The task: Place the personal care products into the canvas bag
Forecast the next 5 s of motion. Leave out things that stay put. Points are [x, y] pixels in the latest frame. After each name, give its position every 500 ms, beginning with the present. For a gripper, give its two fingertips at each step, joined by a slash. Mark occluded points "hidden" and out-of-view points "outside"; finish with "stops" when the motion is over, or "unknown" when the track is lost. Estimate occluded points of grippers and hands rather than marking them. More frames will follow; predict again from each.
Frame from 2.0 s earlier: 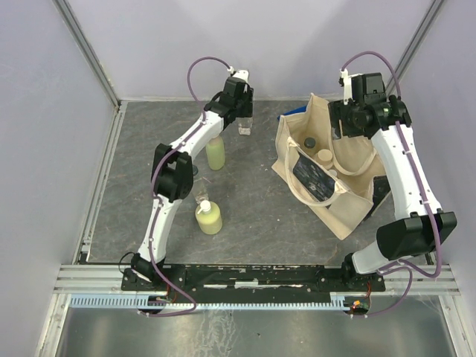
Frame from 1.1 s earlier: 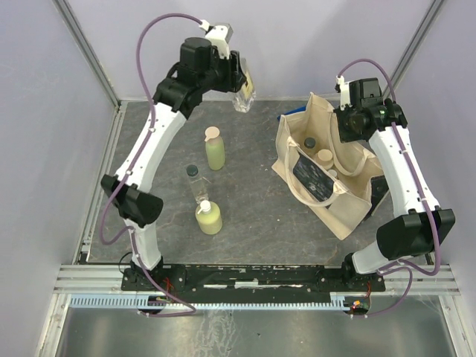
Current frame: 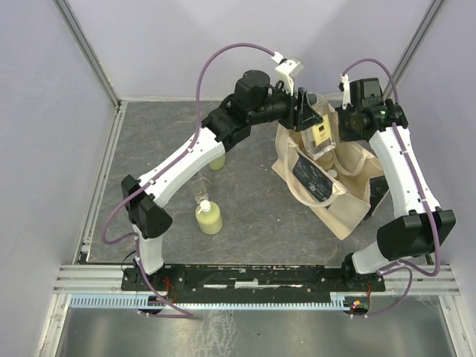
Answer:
clear bottle with yellow label: [318, 128] [328, 144] [339, 158] [346, 172] [349, 183] hidden hidden [351, 193] stops
robot's left gripper: [312, 112]/[322, 118] [324, 131]/[334, 138] [333, 146]/[344, 154] [339, 165]/[350, 175] [340, 173]/[351, 183] [340, 183]/[350, 194] [338, 183]/[356, 202] [328, 150]/[351, 171] [243, 107]/[271, 113] [204, 120]/[230, 122] [198, 133]/[223, 135]
robot's right gripper: [343, 137]/[343, 137] [349, 136]/[349, 136] [355, 132]/[355, 132] stops

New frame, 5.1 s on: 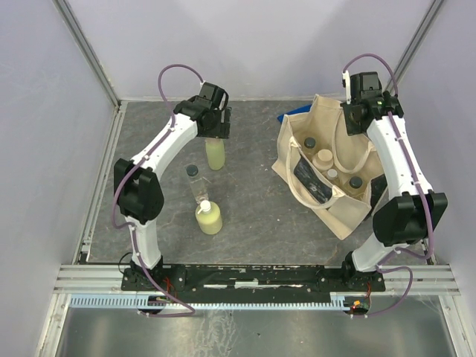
green bottle with beige cap: [215, 149] [216, 148] [230, 132] [250, 110] [263, 99] [275, 96] [294, 105] [310, 120] [323, 136] [320, 147] [322, 146]
robot's left gripper: [201, 135]/[223, 137] [207, 136]/[221, 137] [218, 108]/[232, 109] [242, 83]/[254, 83] [254, 59]/[265, 60] [285, 49]/[291, 52] [310, 64]/[315, 68] [334, 83]/[340, 87] [341, 101]/[348, 106] [336, 116]/[344, 122] [336, 113]/[345, 119]
robot's right gripper: [357, 131]/[357, 131] [358, 131]/[358, 131] [357, 131]/[357, 131] [357, 130]/[357, 130] [357, 131]/[357, 131] [351, 131]/[351, 131] [345, 132]/[345, 132] [344, 133]/[344, 133] [349, 135]/[349, 135] [355, 133]/[356, 132] [359, 123]/[369, 122]

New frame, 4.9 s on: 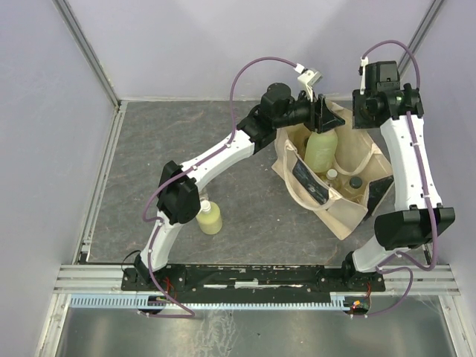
green bottle with beige cap: [321, 147] [327, 144] [334, 149] [328, 151] [324, 151] [316, 146] [305, 133] [302, 130] [307, 127] [315, 121] [320, 117]
robot's left gripper: [336, 114]/[344, 120] [341, 110]/[350, 117] [353, 116]/[362, 124] [336, 123]/[345, 131] [334, 123]/[344, 131] [326, 117]/[337, 126] [310, 100]/[322, 108] [309, 100]/[321, 107] [313, 98]/[325, 105] [324, 88]/[335, 95] [328, 81]/[340, 86]
robot's right gripper: [358, 125]/[368, 125] [362, 108]/[374, 108] [361, 115]/[373, 115] [360, 122]/[371, 122] [359, 131]/[363, 131] [361, 131]/[361, 131] stops

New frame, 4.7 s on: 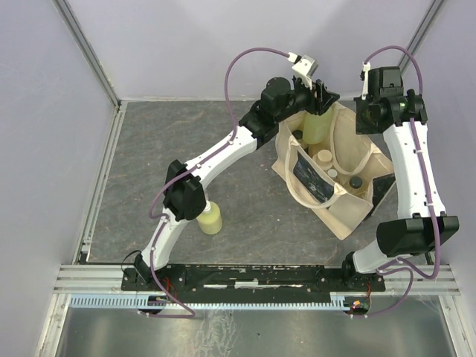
green bottle with beige cap: [318, 119] [321, 115] [324, 123] [326, 130] [329, 135] [334, 140] [334, 143] [330, 144] [327, 144] [336, 136] [343, 132]
robot's left gripper: [326, 87]/[338, 93] [329, 79]/[341, 85] [332, 94]/[343, 99] [336, 98]/[347, 104] [341, 101]/[352, 107] [345, 105]/[356, 111] [350, 110]/[359, 118] [346, 112]/[354, 121] [343, 113]/[351, 122] [349, 110]/[356, 118] [361, 91]/[367, 101]
robot's right gripper: [363, 130]/[363, 130] [363, 131]/[363, 131] [362, 131]/[362, 131] [361, 131]/[361, 131] [360, 131]/[360, 131] [360, 131]/[360, 131] [361, 131]/[361, 131] [361, 131]/[361, 131] [362, 132]/[362, 132] [367, 128]/[367, 128] [371, 124]/[371, 124]

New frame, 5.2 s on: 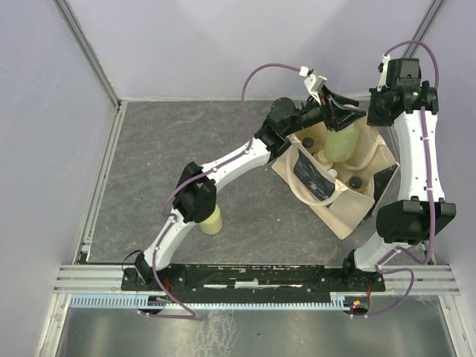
green bottle with beige cap: [341, 136] [338, 134] [329, 129] [322, 127] [323, 130] [323, 130] [324, 127] [323, 129] [323, 130] [321, 129] [314, 129]
robot's left gripper: [359, 102]/[366, 111] [351, 98]/[358, 105] [336, 86]/[344, 91] [332, 97]/[340, 104] [332, 101]/[345, 114] [331, 99]/[345, 113] [281, 78]/[300, 88] [282, 89]/[301, 100] [279, 104]/[298, 115] [296, 117]/[297, 117] [281, 119]/[282, 120]

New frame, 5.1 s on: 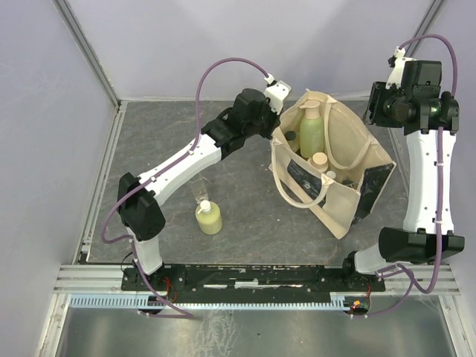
green bottle with beige cap: [312, 129] [296, 124] [299, 122] hidden hidden hidden hidden hidden hidden hidden hidden
beige canvas tote bag: [331, 162] [317, 156] [308, 157] [308, 153] [310, 145] [309, 140] stops
robot's left gripper: [276, 120]/[276, 120] [258, 114]/[258, 115] [231, 96]/[255, 108] [229, 92]/[255, 106] [230, 93]/[257, 107] [231, 94]/[257, 108] [229, 94]/[255, 108] [224, 93]/[251, 105] [225, 96]/[250, 108] stops
robot's right gripper: [364, 117]/[378, 119] [356, 120]/[371, 121] [335, 127]/[350, 125] [330, 129]/[347, 126] [316, 124]/[337, 119] [314, 111]/[337, 104] [331, 99]/[353, 96] [336, 101]/[352, 101] [326, 116]/[333, 116] [308, 123]/[308, 123] [322, 119]/[337, 117]

